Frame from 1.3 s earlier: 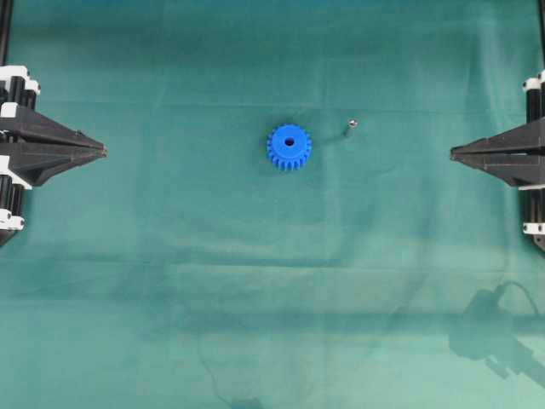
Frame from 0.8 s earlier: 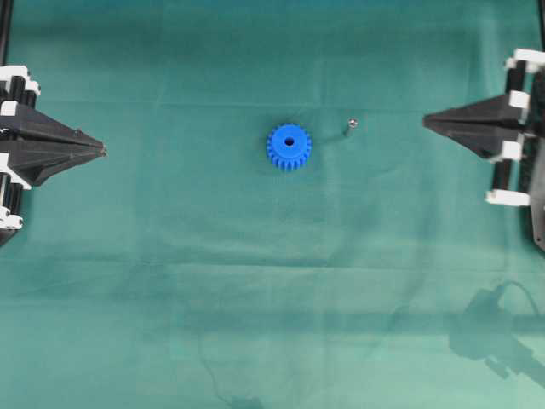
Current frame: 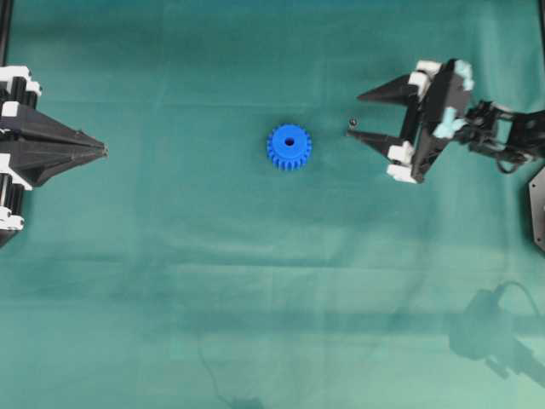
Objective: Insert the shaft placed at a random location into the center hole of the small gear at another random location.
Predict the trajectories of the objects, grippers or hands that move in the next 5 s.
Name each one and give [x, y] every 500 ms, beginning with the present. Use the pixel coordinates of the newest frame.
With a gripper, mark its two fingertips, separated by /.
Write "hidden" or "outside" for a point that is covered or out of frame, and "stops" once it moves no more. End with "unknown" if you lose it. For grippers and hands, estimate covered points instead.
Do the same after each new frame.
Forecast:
small metal shaft: [351, 128] [351, 128] [351, 127] [357, 113] [310, 122] [287, 126] [280, 128] [281, 123] [284, 126] [282, 134] [284, 134]
robot's right gripper: [341, 130]/[355, 90] [337, 126]/[344, 107] [338, 124]/[342, 112] [345, 109]/[349, 97] [308, 115]/[312, 102] [268, 120]/[271, 107] [266, 127]/[270, 115] [266, 123]/[270, 110] [268, 121]/[271, 107] [270, 135]/[273, 122] [270, 135]/[273, 122]

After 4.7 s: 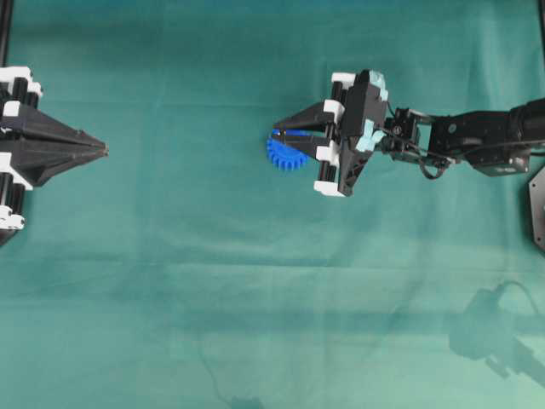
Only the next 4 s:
small metal shaft: [281, 136] [285, 133] [286, 133] [286, 138] [288, 141] stops
robot's right gripper: [270, 136]/[273, 123] [271, 131]/[274, 118] [272, 127]/[275, 114] [271, 134]/[274, 121] [272, 137]/[276, 125] [274, 140]/[278, 128] [270, 156]/[283, 113] [270, 140]/[283, 92] [282, 136]/[295, 84]

